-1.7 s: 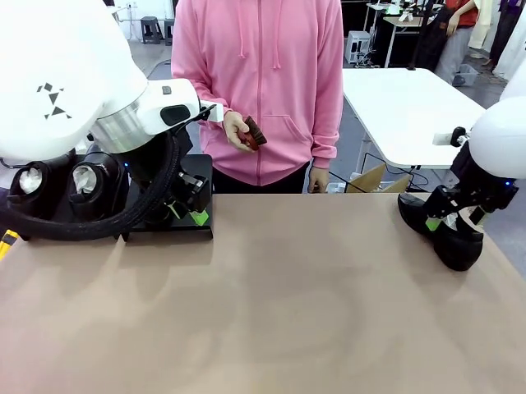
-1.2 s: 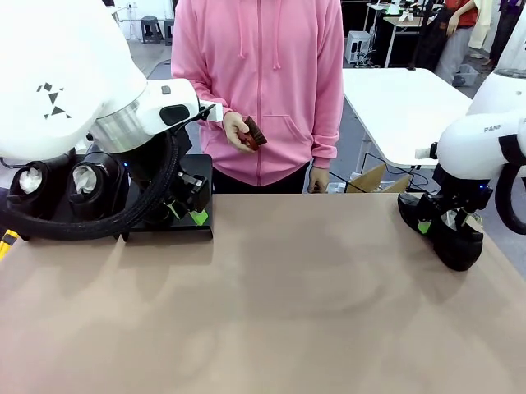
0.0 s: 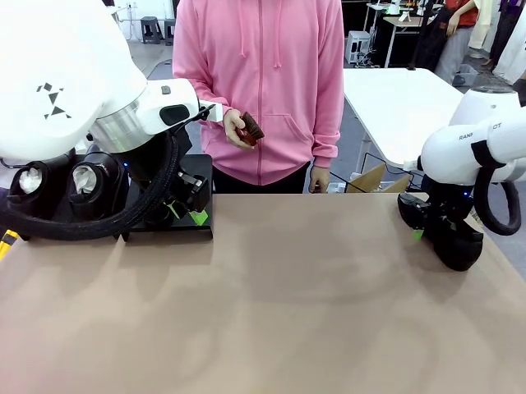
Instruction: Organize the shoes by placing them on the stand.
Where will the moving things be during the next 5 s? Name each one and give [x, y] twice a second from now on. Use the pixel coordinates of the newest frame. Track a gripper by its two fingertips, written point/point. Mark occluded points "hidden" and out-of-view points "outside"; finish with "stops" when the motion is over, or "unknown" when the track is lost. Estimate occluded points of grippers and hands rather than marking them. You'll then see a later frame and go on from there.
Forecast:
black leather shoe: [441, 231] [439, 231] [439, 231] [443, 214] [416, 206] [367, 249] [343, 280] [330, 300] stops
robot's right gripper: [444, 232]/[416, 237] [436, 236]/[424, 238] [433, 236]/[432, 236] [433, 221]/[431, 221] [414, 192]/[412, 191] [348, 251]/[346, 251] [327, 289]/[325, 289] [326, 300]/[315, 299] [335, 285]/[303, 278] [349, 278]/[303, 266] [345, 281]/[299, 270]

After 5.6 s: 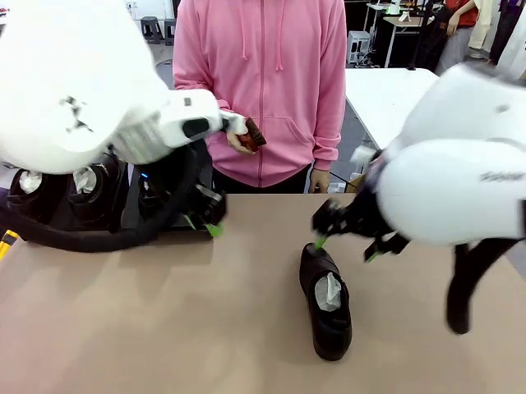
black leather shoe: [326, 301] [326, 301] [326, 301] [326, 301] [326, 301] [326, 301] [328, 300] [325, 287] [276, 243] [226, 199] [191, 171]
robot's left gripper: [213, 227]/[196, 220] [297, 288]/[276, 278] [325, 296]/[302, 292] [325, 295]/[303, 292] [324, 302]/[303, 299] [319, 309]/[308, 307] [313, 309]/[311, 309] [313, 287]/[311, 287] [231, 203]/[229, 202] [196, 180]/[195, 180] [176, 186]/[174, 186]
robot's right gripper: [359, 264]/[313, 250] [470, 213]/[427, 185] [442, 216]/[398, 190] stops

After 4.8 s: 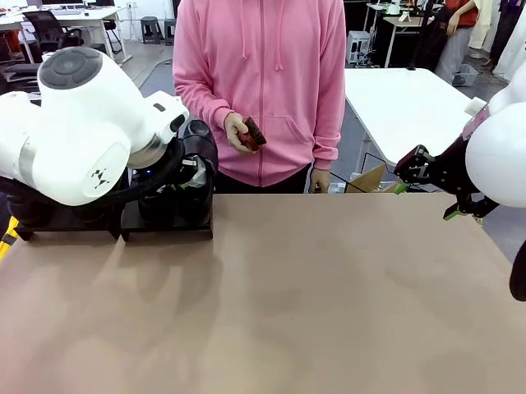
black leather shoe: [196, 172] [191, 168] [190, 169] [190, 171] [190, 173] [191, 177] [191, 185] [191, 187] stops
robot's left gripper: [183, 185]/[182, 185] [176, 180]/[174, 180] [175, 180]/[173, 181] [175, 185]/[174, 186] [175, 186]/[174, 186] [178, 187]/[176, 187] [180, 186]/[173, 187] [186, 177]/[163, 180] [189, 163]/[164, 167] stops

